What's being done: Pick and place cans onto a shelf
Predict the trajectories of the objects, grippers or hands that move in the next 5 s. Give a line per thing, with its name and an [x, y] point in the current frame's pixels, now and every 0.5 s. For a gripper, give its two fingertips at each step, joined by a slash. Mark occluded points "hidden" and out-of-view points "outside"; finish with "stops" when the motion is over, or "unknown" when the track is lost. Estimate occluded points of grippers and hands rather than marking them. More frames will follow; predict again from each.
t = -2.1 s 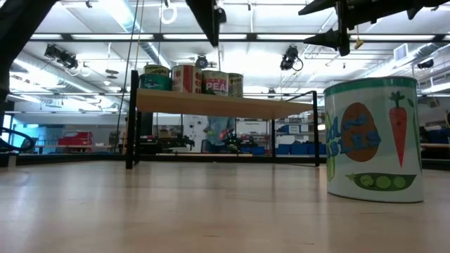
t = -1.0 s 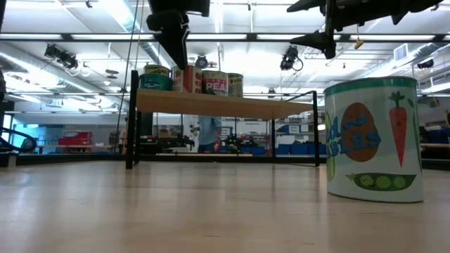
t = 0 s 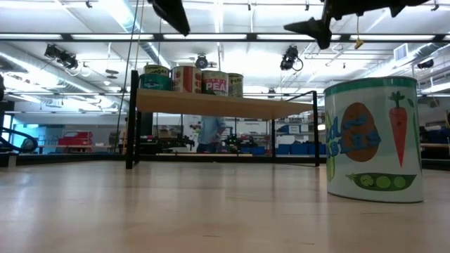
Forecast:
mixed vegetables can: [373, 140] [373, 140] [373, 140] [373, 140] [373, 140] [373, 140] [340, 112] [306, 85] [273, 58] [256, 69] [243, 78]
robot's left gripper: [187, 37]/[189, 34] [176, 26]/[177, 15] [168, 4]/outside outside outside outside outside outside [166, 6]/outside [145, 29]/[150, 18] [126, 33]/[130, 18]
robot's right gripper: outside/[285, 27] outside/[275, 20] outside/[282, 25] [365, 15]/[321, 61] [382, 56]/[325, 84] [390, 93]/[329, 110] [374, 138]/[329, 143] [333, 92]/[304, 102] [274, 53]/[265, 60] [249, 70]/[243, 74] [242, 73]/[237, 79]

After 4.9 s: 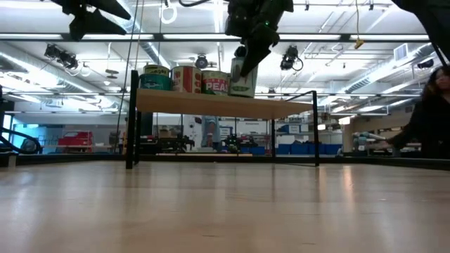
robot's left gripper: [128, 33]/[132, 18] [126, 34]/[130, 18] [126, 32]/[131, 15] [127, 32]/[130, 15] [129, 43]/[132, 25] [126, 50]/[126, 38] [119, 45]/[119, 44] [116, 49]/[116, 49] stops
robot's right gripper: [242, 74]/[236, 78] [244, 78]/[237, 83] [245, 77]/[238, 82] [257, 72]/[251, 75] [269, 36]/[269, 48] [279, 10]/[281, 32] [304, 13]/[304, 29] [322, 22]/[321, 31] [339, 29]/[339, 29] [345, 41]/[345, 41] [341, 58]/[341, 58]

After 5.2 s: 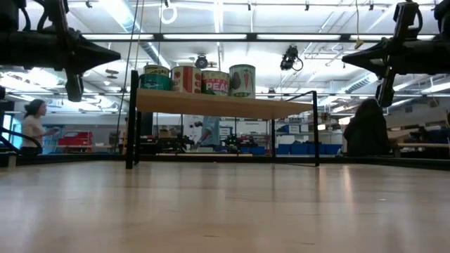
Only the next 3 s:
robot's right gripper: [341, 60]/[341, 60] [340, 64]/[340, 64] [340, 77]/[340, 77] stops

